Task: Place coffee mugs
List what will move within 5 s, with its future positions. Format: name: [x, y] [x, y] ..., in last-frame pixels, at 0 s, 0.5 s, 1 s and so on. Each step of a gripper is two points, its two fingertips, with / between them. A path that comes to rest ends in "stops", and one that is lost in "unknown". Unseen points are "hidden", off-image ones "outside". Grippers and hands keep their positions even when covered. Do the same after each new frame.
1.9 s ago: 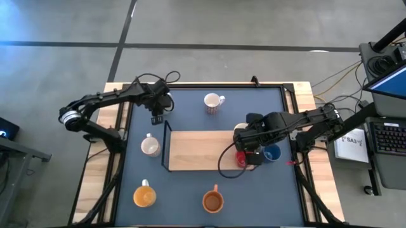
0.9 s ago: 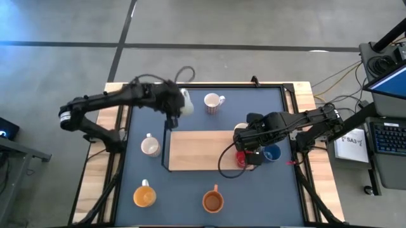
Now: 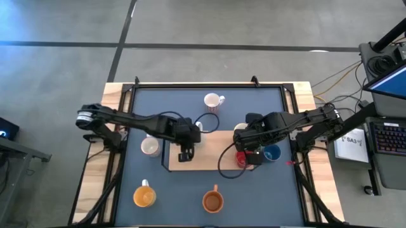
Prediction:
robot's left gripper: [195, 144]/[195, 144] [196, 145]/[196, 146] [197, 147]/[197, 149] [185, 146]/[186, 148] [170, 151]/[170, 154] [166, 150]/[166, 152] stops
robot's right gripper: [246, 144]/[246, 139] [246, 144]/[246, 139] [242, 143]/[241, 138] [221, 150]/[219, 143] [207, 148]/[205, 141] [203, 145]/[201, 139] [203, 145]/[201, 141] [208, 144]/[208, 144] [222, 142]/[221, 141] stops

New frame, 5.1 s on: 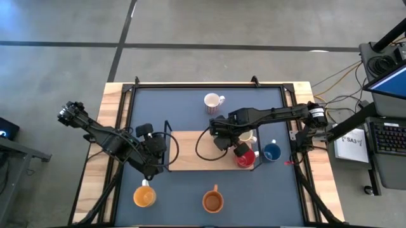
pale pink mug: [151, 146] [151, 146] [151, 146] [151, 146] [151, 146] [149, 142] [148, 137] [149, 134] [162, 138] [176, 141] hidden
robot's left gripper: [166, 147]/[166, 149] [166, 147]/[166, 149] [166, 147]/[166, 150] [158, 155]/[159, 157] [149, 153]/[150, 156] [150, 151]/[152, 154] [149, 153]/[149, 153] [146, 135]/[146, 135] [163, 118]/[164, 118] [187, 149]/[187, 149] [188, 154]/[188, 154]
robot's right gripper: [224, 142]/[224, 141] [224, 143]/[224, 142] [225, 143]/[222, 140] [219, 138]/[217, 134] [219, 137]/[217, 132] [220, 138]/[218, 132] [222, 138]/[220, 133] [226, 137]/[225, 134] [228, 137]/[227, 134] [230, 140]/[230, 137] [236, 142]/[235, 139]

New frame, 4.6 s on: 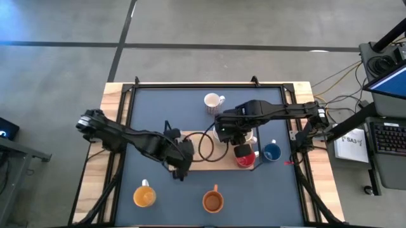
robot's left gripper: [187, 153]/[187, 154] [188, 152]/[188, 152] [186, 145]/[186, 145] [185, 142]/[185, 142] [184, 141]/[184, 141] [184, 141]/[185, 143] [188, 136]/[189, 140] [188, 147]/[189, 151] [174, 150]/[176, 155] [168, 148]/[170, 153] [166, 145]/[168, 150]
robot's right gripper: [231, 141]/[230, 138] [238, 141]/[237, 139] [240, 140]/[239, 137] [241, 140]/[240, 137] [241, 139]/[240, 137] [241, 139]/[240, 137] [240, 138]/[239, 135] [223, 125]/[223, 122] [211, 114]/[212, 108] [211, 109]/[213, 104] [209, 111]/[210, 105]

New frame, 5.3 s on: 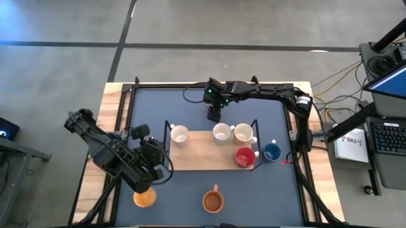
white mug with red pattern: [213, 103] [213, 103] [208, 106] [202, 116] [202, 125] [203, 133] stops
robot's left gripper: [166, 145]/[167, 150] [166, 145]/[167, 150] [166, 145]/[167, 150] [166, 145]/[167, 150] [165, 145]/[167, 150] [165, 145]/[167, 150] [165, 145]/[167, 150] [165, 145]/[167, 150] [165, 145]/[167, 150] [165, 145]/[167, 150] [161, 157]/[163, 162]
robot's right gripper: [209, 109]/[211, 104] [210, 109]/[210, 108] [205, 105]/[205, 105] [201, 123]/[201, 123] [207, 141]/[206, 141] [207, 142]/[207, 142] [204, 143]/[203, 142] [205, 144]/[205, 143] [204, 142]/[203, 141] [205, 142]/[203, 140] [214, 139]/[213, 136]

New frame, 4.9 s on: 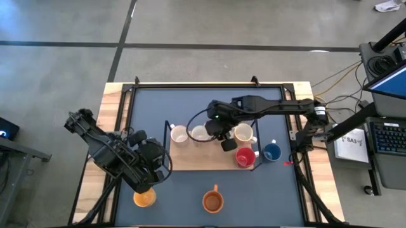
yellow mug with white handle: [145, 196] hidden [145, 196] [145, 195] [156, 190] [173, 184] [183, 175] [182, 166] [181, 162] stops
robot's left gripper: [162, 152]/[165, 157] [154, 189]/[157, 192] [148, 202]/[151, 206] [151, 203]/[153, 205] [161, 209]/[161, 209] [181, 200]/[181, 200] [186, 184]/[186, 184] [187, 174]/[187, 174] [184, 170]/[184, 170] [185, 169]/[185, 170] [187, 168]/[187, 169]
robot's right gripper: [211, 138]/[210, 135] [223, 153]/[222, 150] [226, 164]/[225, 159] [230, 165]/[228, 160] [236, 163]/[235, 159] stops

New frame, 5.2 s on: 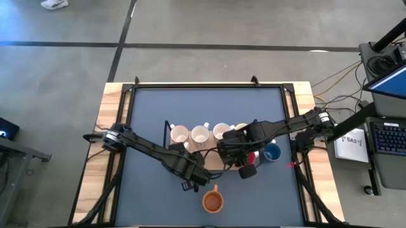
robot's left gripper: [185, 165]/[186, 166] [183, 167]/[184, 168] [185, 166]/[186, 168] [185, 159]/[187, 162] [179, 143]/[181, 147] [170, 145]/[173, 149] [162, 146]/[165, 151] [159, 144]/[161, 148] stops
robot's right gripper: [234, 163]/[232, 159] [225, 164]/[224, 161] [222, 165]/[221, 162] [220, 165]/[219, 162] [215, 166]/[214, 163] [213, 167]/[211, 163] [221, 167]/[221, 164] [256, 177]/[257, 173] [277, 177]/[278, 170] [279, 163]/[279, 157] [276, 162]/[276, 156]

